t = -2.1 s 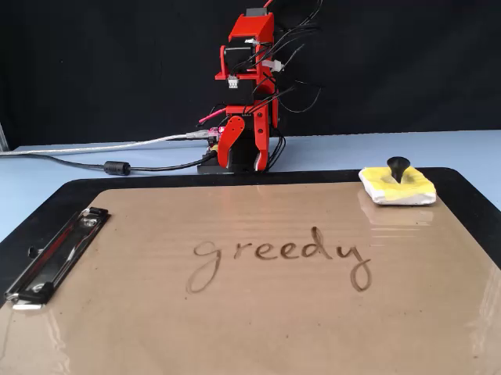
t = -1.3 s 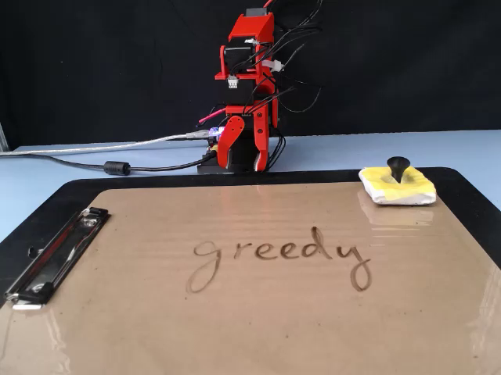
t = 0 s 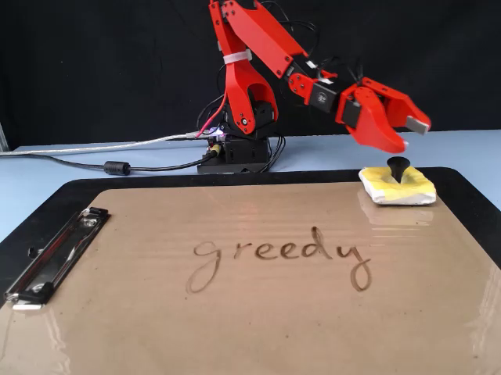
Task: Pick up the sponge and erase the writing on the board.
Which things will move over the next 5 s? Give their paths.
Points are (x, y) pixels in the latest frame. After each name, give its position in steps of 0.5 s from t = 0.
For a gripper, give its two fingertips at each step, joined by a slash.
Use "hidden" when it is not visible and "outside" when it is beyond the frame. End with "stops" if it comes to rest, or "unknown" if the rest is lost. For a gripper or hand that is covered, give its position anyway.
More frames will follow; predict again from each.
yellow and white sponge with black knob: (398, 184) (398, 184) (397, 184) (397, 184) (396, 184) (316, 201) (236, 217) (208, 222) (216, 224) (209, 239) (191, 259)
red robot gripper: (404, 149)/(427, 130) (404, 177)/(423, 162) (404, 179)/(421, 166) (405, 181)/(419, 170) (406, 184)/(417, 173) (314, 198)/(332, 194) (223, 212)/(247, 215) (191, 218)/(214, 223) (199, 221)/(217, 224) (189, 236)/(206, 238) (169, 255)/(186, 258)

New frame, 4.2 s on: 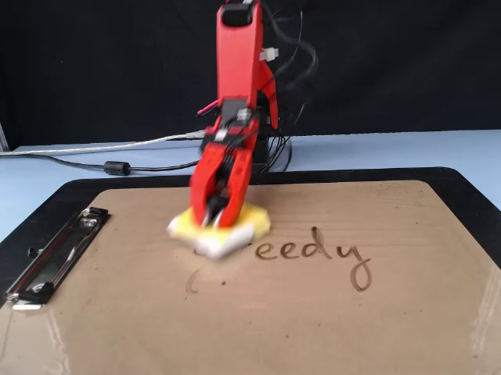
yellow and white sponge with black knob: (219, 227) (202, 247) (184, 267) (191, 267) (245, 235) (264, 238) (277, 258) (311, 258) (315, 223) (334, 232) (332, 213)
red robot gripper: (201, 225)/(218, 227) (181, 244)/(198, 246) (161, 262)/(178, 266) (169, 264)/(185, 267) (231, 236)/(248, 236) (253, 240)/(270, 239) (268, 261)/(286, 260) (306, 261)/(324, 258) (315, 230)/(331, 226) (337, 239)/(354, 235) (336, 220)/(351, 216)

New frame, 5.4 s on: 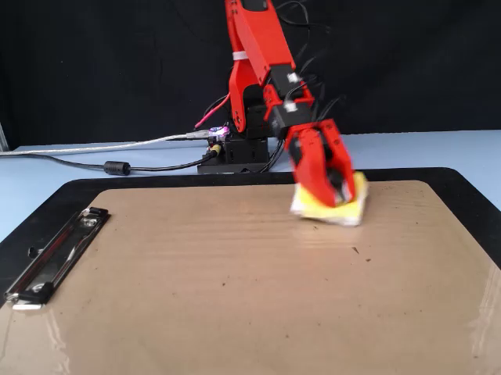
yellow and white sponge with black knob: (330, 198) (346, 240) (354, 255) (349, 230) (339, 209) (310, 206) (367, 180) (386, 186) stops
red robot gripper: (336, 205)/(349, 200) (351, 247)/(367, 241) (359, 262)/(376, 256) (353, 237)/(369, 232) (343, 216)/(358, 211) (311, 212)/(328, 208) (375, 193)/(387, 186) (396, 198)/(408, 190) (394, 203)/(423, 186) (322, 201)/(357, 191) (233, 197)/(271, 198)

